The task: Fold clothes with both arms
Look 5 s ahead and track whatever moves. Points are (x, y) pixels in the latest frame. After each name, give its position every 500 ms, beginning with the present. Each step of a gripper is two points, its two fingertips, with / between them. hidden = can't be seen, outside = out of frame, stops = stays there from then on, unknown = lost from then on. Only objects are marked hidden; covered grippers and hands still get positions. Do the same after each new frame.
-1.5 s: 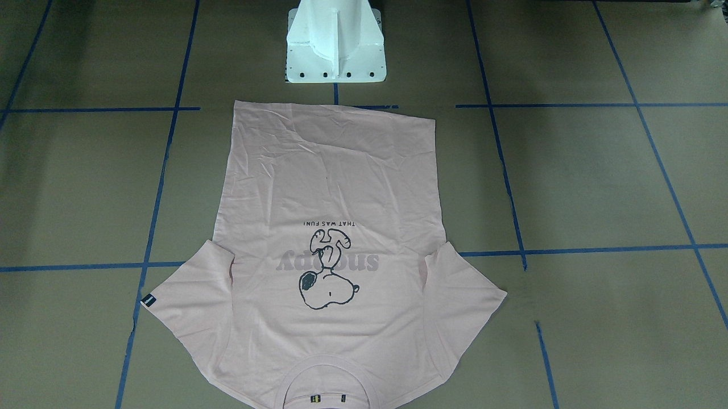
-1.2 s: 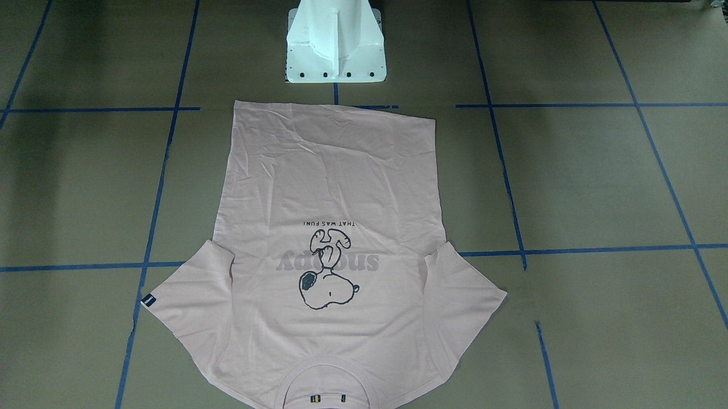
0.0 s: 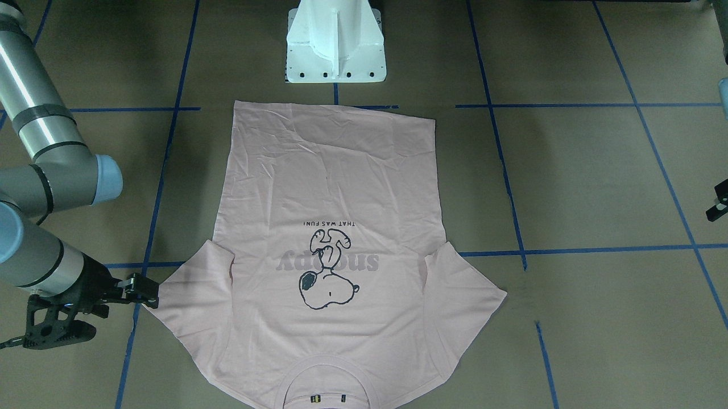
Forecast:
robot's left gripper: outside/(710, 218) outside/(707, 220) outside/(706, 219) outside/(706, 219) outside/(706, 220) outside/(706, 221) outside/(706, 220) outside/(707, 221) outside/(705, 223) (661, 263)/(612, 256) (551, 270)/(509, 273)
robot's right gripper: (155, 304)/(108, 314) (175, 302)/(132, 309) (170, 300)/(128, 305) (164, 301)/(132, 305) (154, 304)/(153, 305) (177, 297)/(176, 297) (240, 287)/(239, 287) (286, 311)/(285, 311) (311, 302)/(285, 310) (305, 267)/(257, 271) (215, 235)/(163, 232)

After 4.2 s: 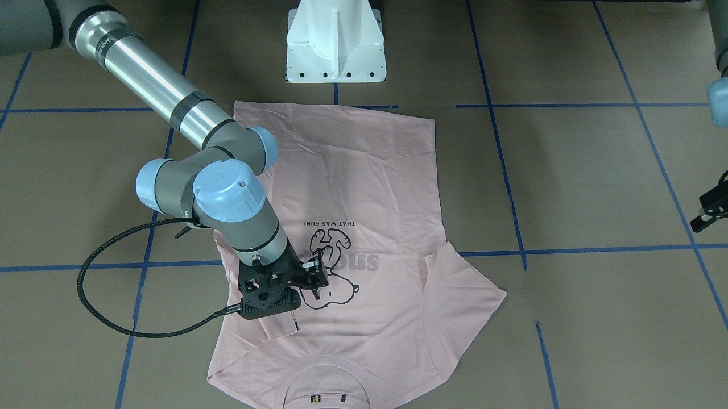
robot's left gripper: outside/(694, 230) (616, 265)/(570, 262) (541, 276)/(500, 280) (520, 291)/(484, 295) (515, 296)/(483, 299) (494, 296)/(492, 297) (462, 278)/(461, 278) (386, 283)/(385, 284) (361, 287)/(358, 287) (375, 261)/(338, 264) (430, 194)/(387, 189)
robot's right gripper: (316, 297)/(281, 305) (283, 253)/(234, 253) (192, 234)/(140, 233) (161, 235)/(108, 236) (160, 235)/(107, 236) (159, 236)/(106, 237) (155, 237)/(102, 237) (149, 234)/(97, 234) (146, 233)/(93, 234) (140, 217)/(89, 218) (170, 157)/(125, 156)

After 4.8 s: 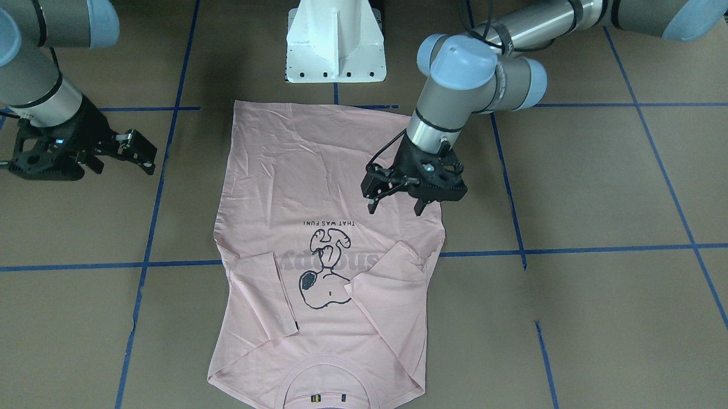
robot's left gripper: (413, 216)/(370, 214) (455, 167)/(413, 161) (460, 164)/(417, 158) (459, 163)/(416, 157) (459, 163)/(416, 157) (458, 163)/(415, 156) (457, 162)/(414, 156) (455, 162)/(413, 155) (442, 152)/(402, 148) (429, 122)/(396, 128) (438, 120)/(407, 130)
robot's right gripper: (152, 173)/(105, 172) (205, 135)/(167, 134) (228, 117)/(193, 115) (245, 106)/(211, 104) (258, 104)/(224, 101) (255, 107)/(221, 103) (253, 107)/(225, 104) (243, 106)/(241, 106) stops

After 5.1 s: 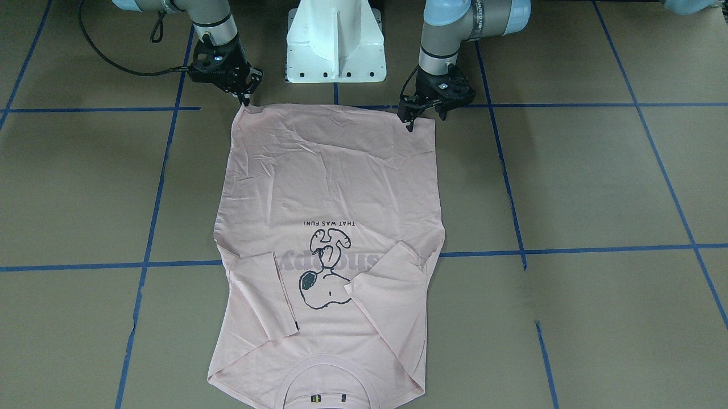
pink Snoopy T-shirt: (326, 259) (326, 259) (326, 259) (328, 256) (332, 249) (336, 241) (337, 210) (339, 184) (340, 206) (342, 229) (342, 240)
robot's left gripper: (440, 120)/(410, 130) (442, 117)/(413, 128) (443, 117)/(415, 127) (436, 120)/(420, 126) (426, 121)/(425, 121) (428, 102)/(427, 103) (422, 80)/(421, 80) (421, 45)/(420, 46) (425, 70)/(424, 71) (450, 131)/(449, 132) (460, 188)/(458, 188)
robot's right gripper: (246, 104)/(246, 104) (246, 105)/(245, 105) (246, 105)/(245, 105) (246, 105)/(245, 105) (246, 104)/(245, 104) (246, 91)/(245, 91) (233, 60)/(232, 60) (229, 41)/(228, 41) (242, 65)/(242, 65) (240, 135)/(240, 135) (218, 206)/(217, 206)

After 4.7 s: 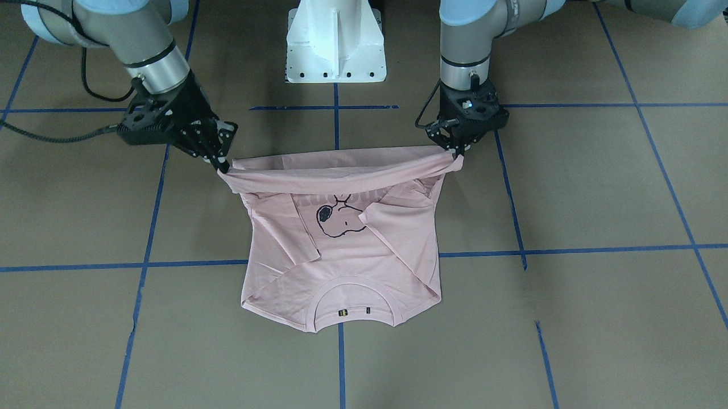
robot's left gripper: (458, 157)/(456, 157) (459, 208)/(458, 208) (471, 252)/(469, 253) (474, 264)/(472, 264) (469, 265)/(467, 266) (472, 264)/(461, 267) (484, 253)/(444, 261) (466, 218)/(422, 222) (455, 191)/(412, 196) stops
robot's right gripper: (227, 168)/(226, 168) (222, 225)/(222, 225) (225, 283)/(224, 283) (218, 311)/(217, 311) (229, 302)/(228, 301) (241, 277)/(229, 276) (253, 261)/(216, 263) (250, 229)/(209, 228) (257, 206)/(219, 203) (262, 199)/(225, 197) (259, 197)/(224, 194)

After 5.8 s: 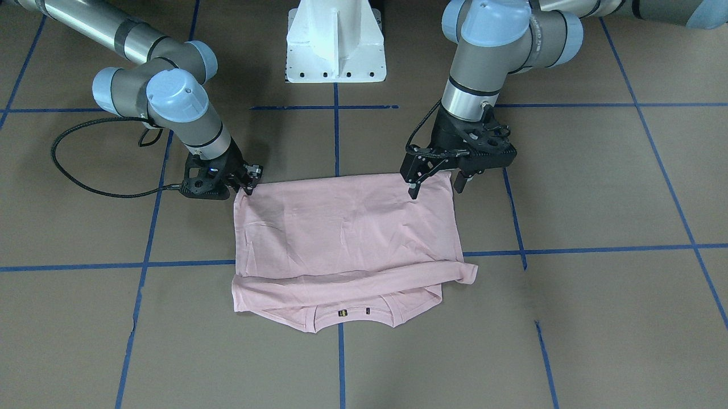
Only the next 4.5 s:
pink Snoopy T-shirt: (342, 248) (323, 234) (289, 204) (282, 188) stops
robot's left gripper: (455, 192)/(413, 197) (452, 190)/(410, 195) (447, 186)/(405, 190) (424, 170)/(384, 174) (400, 138)/(367, 150) (404, 127)/(376, 143) (402, 133)/(376, 149) (401, 139)/(377, 154) (401, 144)/(378, 158) (398, 148)/(379, 160)
robot's right gripper: (252, 192)/(240, 191) (225, 176)/(224, 176) (205, 127)/(204, 127) (216, 91)/(206, 90) (240, 93)/(207, 93) (241, 108)/(205, 110) stops

